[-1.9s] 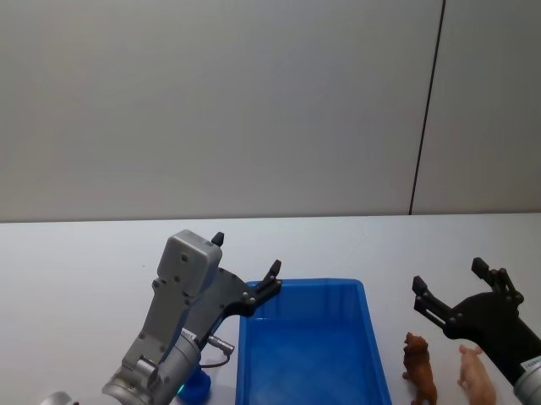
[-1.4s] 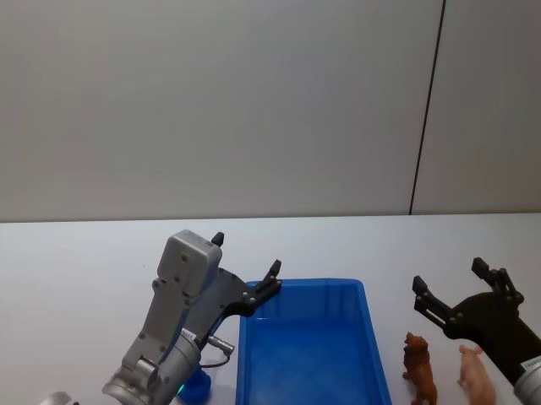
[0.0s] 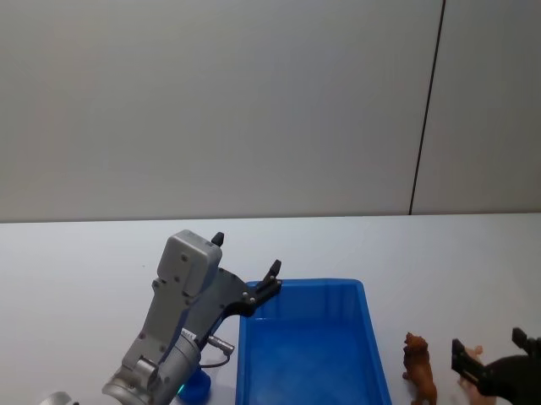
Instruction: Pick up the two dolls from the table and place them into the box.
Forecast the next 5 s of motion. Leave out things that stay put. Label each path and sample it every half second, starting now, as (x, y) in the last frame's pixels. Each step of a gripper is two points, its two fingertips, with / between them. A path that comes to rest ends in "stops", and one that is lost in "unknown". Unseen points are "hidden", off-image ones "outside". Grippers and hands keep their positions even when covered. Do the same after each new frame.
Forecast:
pink toy pig: (476, 378) (476, 374) (475, 370) (473, 357) (462, 314) (410, 292) (357, 312) (304, 332) (283, 340) stops
robot's right gripper: (455, 346)/(512, 334) (456, 374)/(510, 363) (457, 382)/(488, 376) (464, 368)/(484, 365) (448, 320)/(469, 315) (397, 301)/(416, 294) (327, 304)/(358, 287) (309, 306)/(354, 282) (350, 310)/(397, 291) (389, 329)/(440, 313) (401, 356)/(453, 341)

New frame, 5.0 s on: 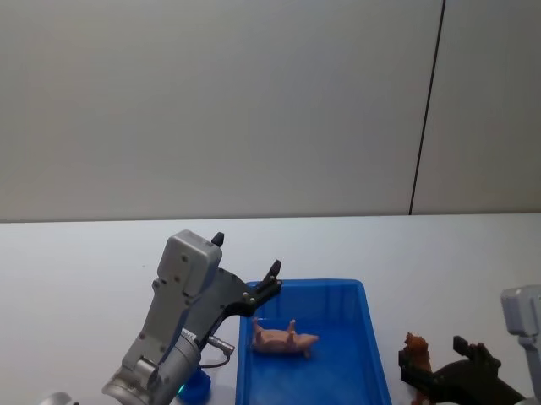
brown toy lion: (419, 370) (419, 370) (421, 367) (417, 344) (400, 309) (342, 329) (298, 386) stops
robot's left gripper: (220, 237)/(274, 264) (220, 237)/(274, 264) (220, 237)/(274, 264) (220, 237)/(274, 264) (220, 237)/(274, 264) (220, 237)/(274, 264) (220, 237)/(274, 264) (220, 237)/(274, 264) (220, 237)/(273, 264) (201, 249)/(255, 273) (166, 285)/(219, 306)
robot's right gripper: (401, 356)/(453, 341) (395, 383)/(444, 369) (409, 393)/(436, 386) (422, 375)/(438, 370) (401, 333)/(416, 327) (347, 316)/(367, 304) (315, 325)/(356, 298) (351, 325)/(402, 300) (405, 323)/(460, 307) (428, 325)/(486, 312) (435, 325)/(493, 313)

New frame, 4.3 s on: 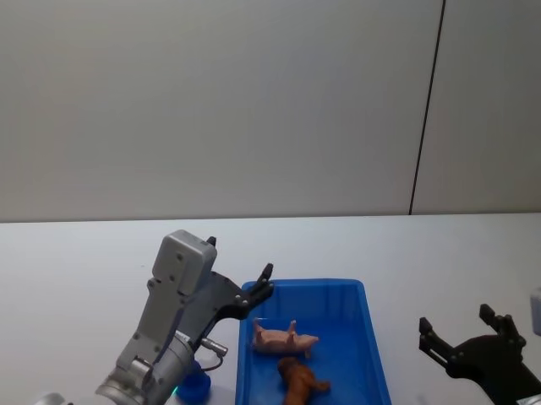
blue rubber duck: (193, 384) (193, 384) (193, 384) (193, 384) (193, 384) (196, 375) (202, 360) (208, 345) (245, 327) (277, 378) (275, 383)
robot's left gripper: (211, 242)/(265, 268) (180, 268)/(234, 290) (153, 310)/(205, 332) (154, 343)/(203, 363) (171, 355)/(212, 373) (181, 365)/(199, 373) (185, 362)/(197, 367) (204, 331)/(212, 335) (245, 297)/(249, 300) (278, 284)/(304, 305) (283, 276)/(327, 316)
robot's right gripper: (422, 324)/(479, 310) (433, 325)/(491, 313) (437, 325)/(495, 313) stops

